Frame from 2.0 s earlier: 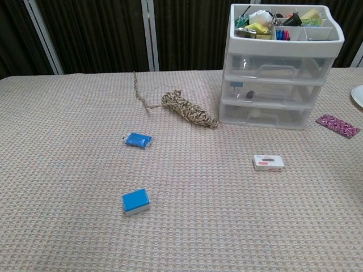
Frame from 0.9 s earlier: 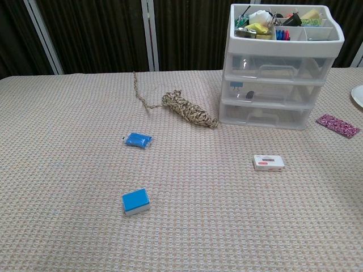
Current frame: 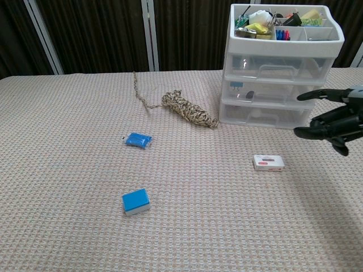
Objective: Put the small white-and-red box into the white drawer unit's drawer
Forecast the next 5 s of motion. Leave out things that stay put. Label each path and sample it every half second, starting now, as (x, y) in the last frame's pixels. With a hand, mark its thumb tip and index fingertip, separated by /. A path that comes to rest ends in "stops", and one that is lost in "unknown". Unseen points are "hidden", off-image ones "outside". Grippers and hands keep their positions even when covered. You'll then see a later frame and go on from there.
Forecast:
clear plastic drawer: (276, 66) (276, 66) (276, 66) (276, 66) (276, 66) (275, 66) (274, 69) (274, 73) stops
five-fingered robot hand: (295, 131)/(298, 98) (242, 108)/(260, 87) (240, 92)/(262, 81) (244, 80)/(264, 73) (246, 74)/(264, 70) (246, 73)/(264, 70) (242, 80)/(260, 75) (242, 93)/(258, 87) (259, 79)/(269, 61) (283, 75)/(288, 45) (303, 84)/(304, 51)

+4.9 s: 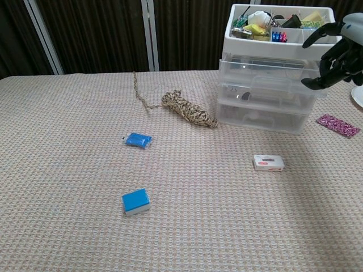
clear plastic drawer: (275, 74) (275, 74) (275, 78) (278, 82) (279, 84) stops
five-fingered robot hand: (302, 81)/(303, 46) (307, 95)/(308, 71) (308, 100)/(308, 83) (315, 104)/(315, 89) (316, 105)/(313, 82) (312, 117)/(306, 64) (306, 162)/(286, 106) (302, 175)/(288, 127) (293, 182)/(283, 143) (280, 179)/(274, 150) (274, 175)/(271, 154)

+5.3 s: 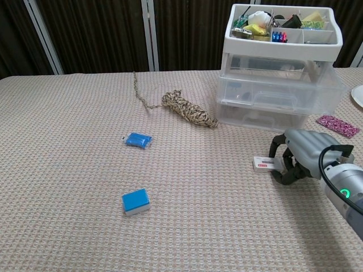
small white-and-red box: (268, 164) (271, 160) (289, 115) (295, 58) (294, 71) (292, 87) (292, 90) (292, 90) (291, 90) (291, 87) (291, 78)
clear plastic drawer: (280, 85) (280, 85) (280, 85) (280, 85) (280, 85) (280, 85) (280, 85) (280, 85) (280, 85) (279, 82) (277, 75)
five-fingered robot hand: (273, 172)/(271, 157) (277, 169)/(273, 152) (296, 126)/(290, 106) (301, 68)/(299, 48) (302, 69)/(300, 44) (296, 73)/(290, 31) (324, 112)/(294, 60) (350, 154)/(297, 97) (337, 160)/(280, 116) (326, 151)/(272, 111) (321, 140)/(273, 98)

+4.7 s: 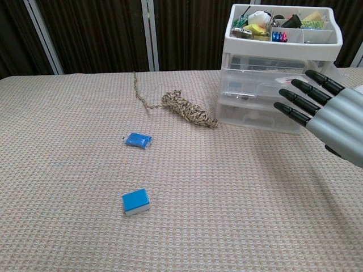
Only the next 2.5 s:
small white-and-red box: (292, 82) (291, 75) (290, 71) stops
clear plastic drawer: (279, 79) (276, 73) (275, 69) stops
five-fingered robot hand: (326, 146)/(275, 105) (319, 136)/(273, 93) (318, 130)/(277, 86) (315, 134)/(277, 83) (313, 137)/(277, 80) outside

